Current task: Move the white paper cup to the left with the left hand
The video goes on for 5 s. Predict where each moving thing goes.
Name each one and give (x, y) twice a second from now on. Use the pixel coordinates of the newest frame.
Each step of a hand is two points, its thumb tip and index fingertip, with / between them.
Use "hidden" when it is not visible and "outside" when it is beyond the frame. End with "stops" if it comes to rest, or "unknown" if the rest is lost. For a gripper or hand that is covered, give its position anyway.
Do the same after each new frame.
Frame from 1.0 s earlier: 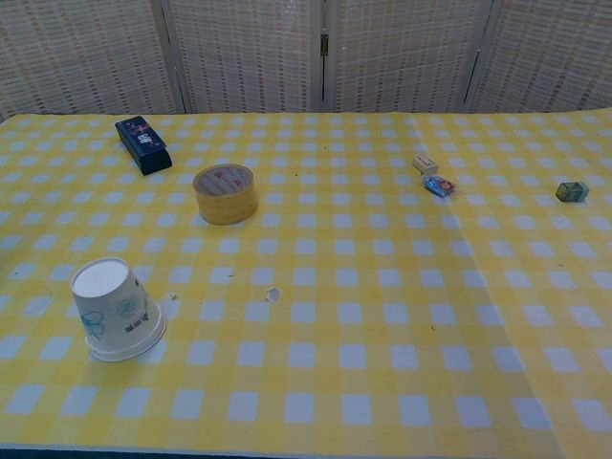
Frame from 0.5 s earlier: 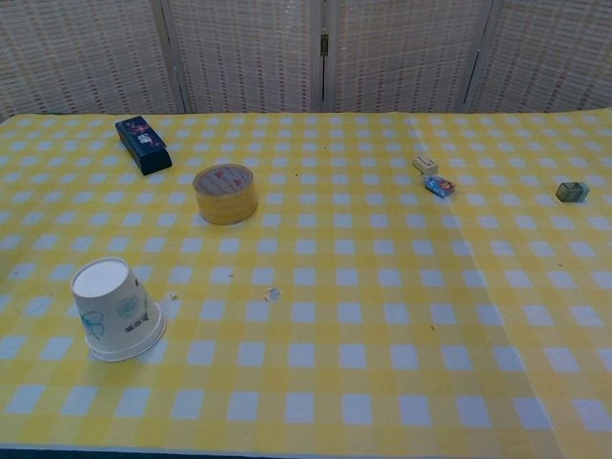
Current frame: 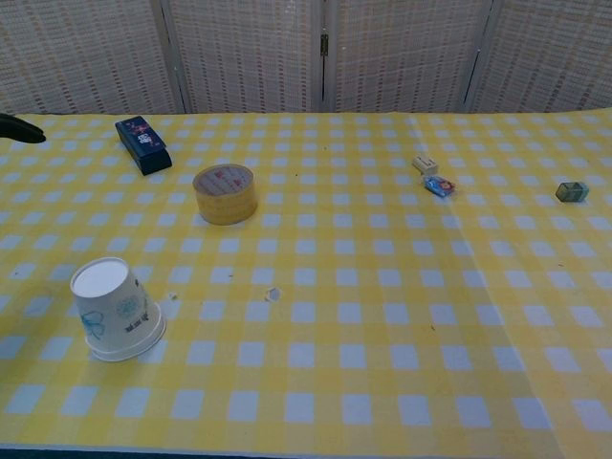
white paper cup: (117, 306) (117, 306) (117, 306) (117, 306) (116, 306) (115, 305) (111, 296) (98, 263) (79, 248) (60, 234) (53, 227)
white paper cup: (120, 312) (120, 312) (120, 312) (120, 312) (119, 312) (119, 311) (117, 303) (104, 270) (84, 255) (64, 238) (56, 232)
left robot hand: (0, 244)/(45, 140) (53, 311)/(143, 213) (66, 309)/(145, 246) (73, 303)/(145, 255) (74, 303)/(142, 261) (75, 302)/(134, 268) (71, 291)/(129, 258) (60, 257)/(115, 224) (47, 240)/(94, 210) (30, 225)/(75, 195) (24, 218)/(67, 189)

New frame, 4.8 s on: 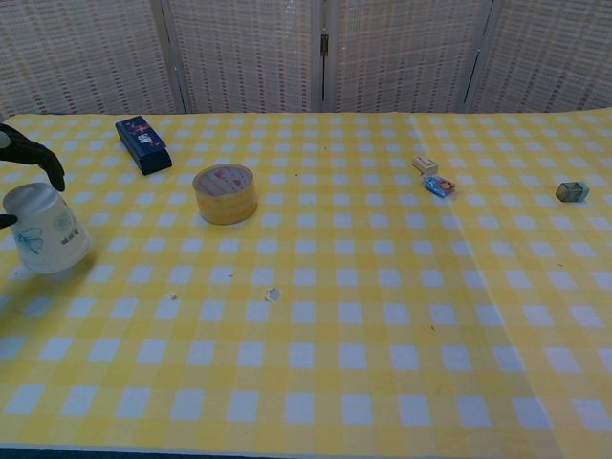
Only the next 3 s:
white paper cup: (46, 228) (64, 227) (69, 216) (55, 195) (18, 187) (10, 217) (21, 240)
white paper cup: (48, 230) (69, 234) (90, 243) stops
left robot hand: (17, 219)/(62, 190) (34, 217)/(75, 188) (38, 208)/(76, 177) (22, 186)/(64, 155) outside (0, 233)/(24, 200) (0, 235)/(32, 203)

